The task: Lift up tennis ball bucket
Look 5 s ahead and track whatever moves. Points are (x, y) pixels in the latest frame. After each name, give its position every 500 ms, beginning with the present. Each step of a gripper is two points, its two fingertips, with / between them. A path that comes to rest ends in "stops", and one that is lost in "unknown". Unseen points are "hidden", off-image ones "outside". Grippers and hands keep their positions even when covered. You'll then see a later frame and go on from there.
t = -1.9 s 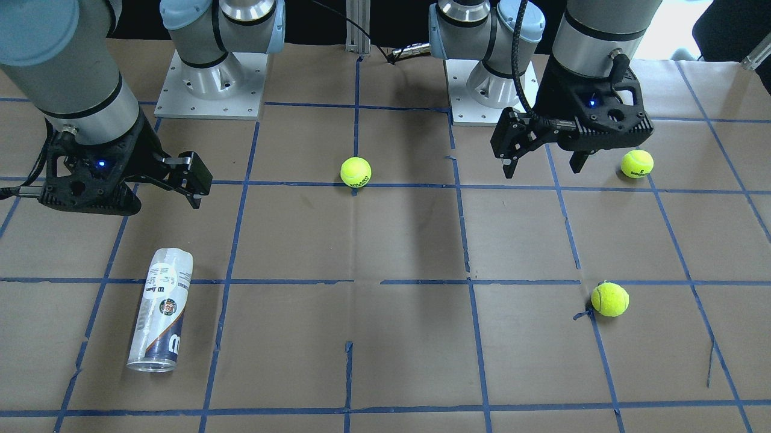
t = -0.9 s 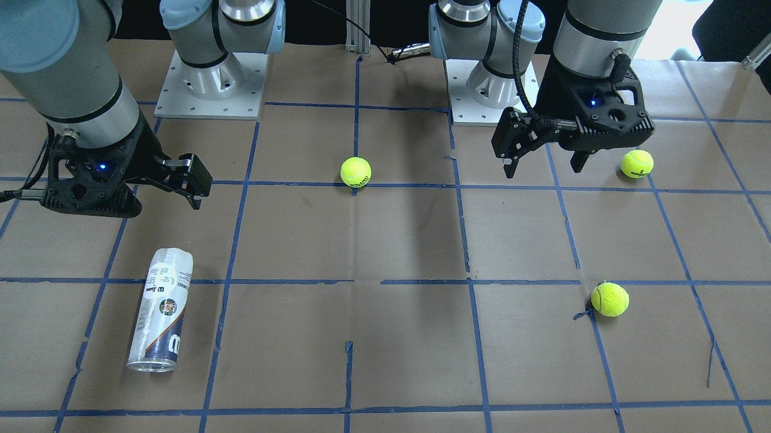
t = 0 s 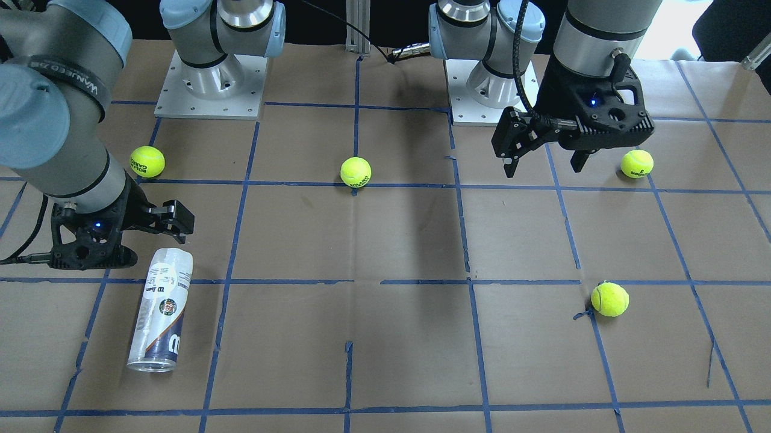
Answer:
clear tennis ball can: (161, 309) (161, 309) (161, 309) (161, 309) (161, 309) (161, 309) (162, 309) (164, 310) (188, 314) (258, 326) (315, 329)
robot's right gripper: (183, 239)/(124, 241) (179, 276)/(124, 277) (179, 301)/(126, 302) (182, 310)/(132, 312) (186, 318)/(137, 320) (188, 321)/(140, 323) (184, 323)/(140, 324) (180, 323)/(141, 325) (209, 321)/(166, 335) (287, 314)/(254, 344) (344, 316)/(332, 351)

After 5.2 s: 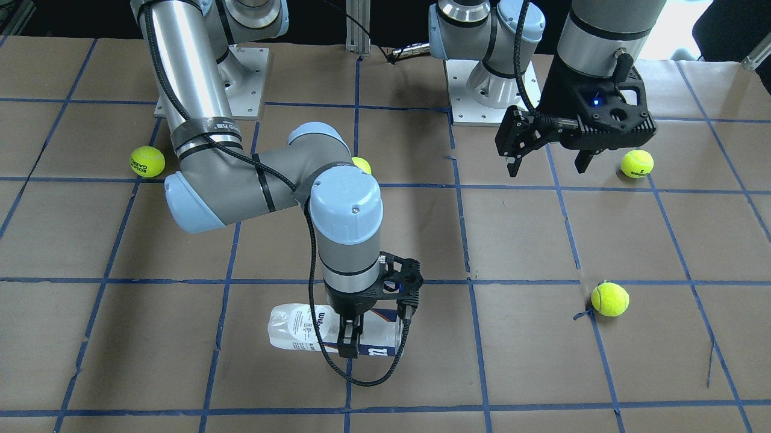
clear tennis ball can: (335, 330) (339, 333) (342, 336) (345, 338) (345, 340) (346, 340) (346, 340) (346, 340) (348, 338) (352, 335) (356, 331)
robot's left gripper: (575, 170)/(514, 173) (577, 172)/(515, 174) (579, 185)/(517, 187) (557, 241)/(499, 242) (532, 297)/(481, 296) (497, 316)/(458, 310) (453, 324)/(423, 316) (410, 316)/(385, 309) (397, 325)/(375, 318) (385, 324)/(379, 322) (378, 305)/(376, 305)
robot's right gripper: (357, 316)/(351, 351) (367, 320)/(367, 354) (363, 322)/(366, 355) (361, 320)/(364, 354) (360, 313)/(364, 357) (362, 315)/(364, 362) (305, 282)/(271, 333) (220, 239)/(159, 273) (213, 200)/(152, 213) (205, 198)/(143, 200) (205, 201)/(143, 202)

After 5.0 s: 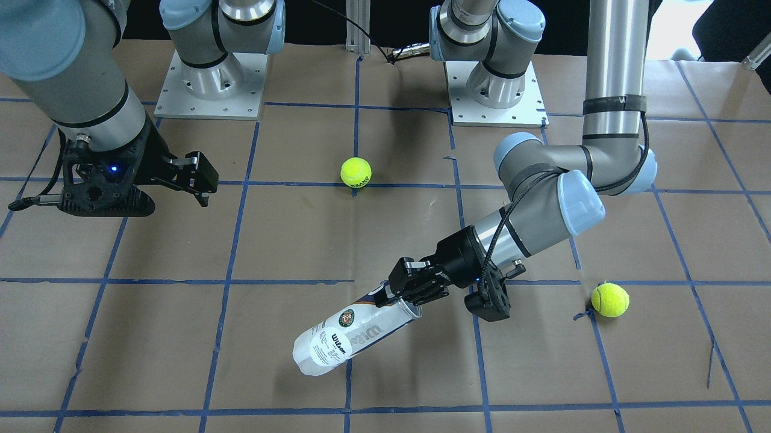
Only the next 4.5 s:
clear tennis ball can: (357, 331) (396, 328) (436, 326) (441, 334) (445, 342) (447, 348) stops
robot's left gripper: (378, 304)/(376, 304) (402, 303)/(399, 303) (431, 296)/(427, 295) (433, 301)/(430, 300) (428, 312)/(425, 311) (442, 318)/(411, 303) (480, 281)/(421, 256) (522, 196)/(458, 185) (556, 167)/(495, 168) (565, 159)/(504, 162)

